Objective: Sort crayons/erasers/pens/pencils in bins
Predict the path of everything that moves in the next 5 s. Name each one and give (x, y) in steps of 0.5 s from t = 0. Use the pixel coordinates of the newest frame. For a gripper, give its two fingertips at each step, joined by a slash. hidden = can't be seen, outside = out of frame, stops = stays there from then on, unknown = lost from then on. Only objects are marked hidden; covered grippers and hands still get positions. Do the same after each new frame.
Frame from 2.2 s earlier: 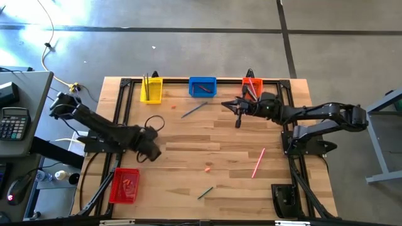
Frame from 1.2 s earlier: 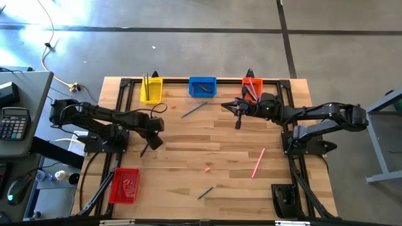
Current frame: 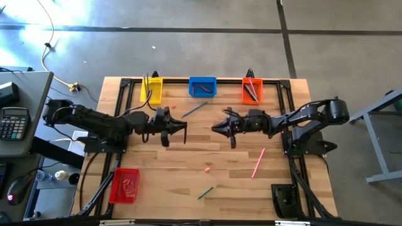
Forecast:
black pen: (185, 133) (195, 137) (202, 139) (203, 137) (210, 139) (210, 137) (210, 137) (211, 133) (220, 102) (247, 92) (251, 92)
robot's left gripper: (187, 124)/(187, 124) (194, 129)/(194, 129) (203, 131)/(203, 131) (204, 130)/(204, 130) (211, 134)/(211, 134) (211, 131)/(211, 133) (210, 129)/(211, 135) (194, 131)/(194, 140) (184, 156)/(183, 161) stops
robot's right gripper: (212, 129)/(212, 128) (205, 137)/(204, 130) (204, 140)/(203, 132) (204, 142)/(203, 134) (204, 140)/(203, 133) (203, 136)/(203, 135) (203, 135)/(203, 135) (204, 134)/(204, 134) (214, 102)/(214, 101) (243, 83)/(244, 83) (249, 84)/(250, 83)

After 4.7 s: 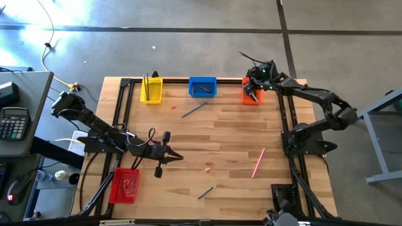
robot's left gripper: (184, 158)/(184, 159) (184, 158)/(184, 158) (188, 144)/(188, 145) (189, 111)/(189, 111) (184, 108)/(184, 108) (185, 113)/(185, 113) (189, 131)/(189, 131) (185, 134)/(185, 134) (190, 147)/(190, 147) stops
robot's right gripper: (247, 83)/(248, 83) (249, 82)/(249, 82) (249, 85)/(250, 85) (249, 85)/(249, 85) (250, 87)/(251, 87) (249, 84)/(253, 83) (233, 102)/(234, 102) (220, 120)/(220, 120) (219, 151)/(219, 150) (211, 172)/(210, 166) (209, 170)/(208, 169)

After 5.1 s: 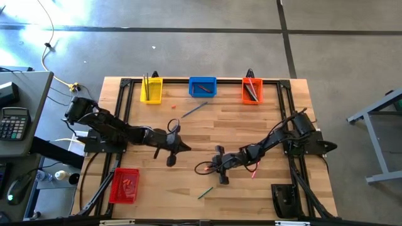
small orange eraser: (207, 169) (201, 168) (197, 167) (198, 168) (198, 168) (199, 168) (196, 168) (180, 172) hidden hidden hidden
robot's left gripper: (191, 150)/(191, 150) (191, 163)/(190, 167) (199, 165)/(199, 169) (198, 167)/(198, 169) (200, 168)/(200, 170) (200, 168)/(200, 169) (198, 168)/(198, 168) (187, 171)/(187, 171) (154, 181)/(153, 181) (128, 187)/(128, 187) (124, 191)/(124, 191)
robot's right gripper: (208, 170)/(208, 169) (202, 166)/(202, 166) (199, 168)/(199, 168) (199, 168)/(199, 168) (200, 169)/(200, 169) (200, 169)/(200, 168) (200, 171)/(199, 164) (200, 169)/(199, 163) (200, 166)/(200, 165) stops

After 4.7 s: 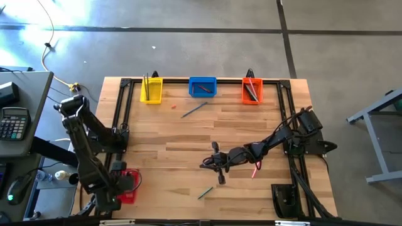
robot's left gripper: (125, 189)/(125, 189) (125, 193)/(125, 193) (129, 191)/(129, 192) (127, 186)/(126, 190) (145, 186)/(145, 187) (175, 177)/(175, 177) (185, 165)/(185, 165) (185, 168)/(185, 168) (176, 185)/(176, 185) (177, 179)/(177, 179) (177, 181)/(177, 181)
robot's right gripper: (200, 167)/(200, 167) (200, 167)/(200, 167) (201, 170)/(201, 170) (202, 170)/(202, 170) (202, 170)/(202, 170) (204, 171)/(204, 171) (231, 162)/(231, 162) (252, 173)/(252, 170) (258, 171)/(258, 165) (258, 163)/(262, 159) (258, 163)/(264, 161)

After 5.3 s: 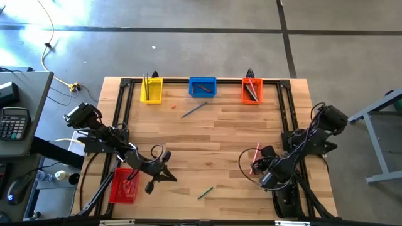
pink pencil: (254, 159) (255, 159) (254, 160) (252, 161) (250, 159) (241, 160) (231, 161) (215, 157) (213, 162) (214, 164) (213, 166)
robot's left gripper: (177, 181)/(177, 181) (177, 181)/(177, 181) (177, 181)/(177, 181) (177, 181)/(177, 181) (177, 181)/(177, 181) (179, 179)/(179, 180) (192, 166)/(190, 172) (196, 164)/(194, 172) (202, 161)/(200, 170) (209, 160)/(207, 169) (215, 166)/(213, 171)
robot's right gripper: (260, 160)/(266, 158) (254, 159)/(260, 157) (253, 157)/(259, 155) (253, 157)/(257, 155) (251, 156)/(252, 156) (244, 157)/(244, 157) (227, 157)/(227, 156) (214, 156)/(214, 155) (212, 162)/(212, 161) stops

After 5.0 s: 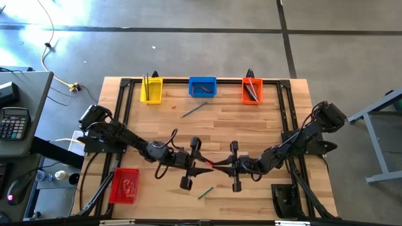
pink pencil: (213, 166) (212, 167) (207, 163) (191, 141) (172, 101) (156, 79) (153, 76) (153, 78) (154, 81) (155, 86) (155, 86)
robot's left gripper: (215, 166)/(213, 171) (214, 169)/(214, 170) (210, 162)/(210, 162) (195, 143)/(195, 143) (169, 94)/(169, 94) (154, 69)/(155, 69) (155, 71)/(155, 71) (154, 73)/(154, 73) (153, 73)/(155, 73) (153, 72)/(155, 73) (167, 85)/(167, 86)
robot's right gripper: (213, 165)/(213, 164) (213, 167)/(213, 165) (212, 167)/(212, 157) (212, 164)/(212, 158) (209, 156)/(209, 156) stops

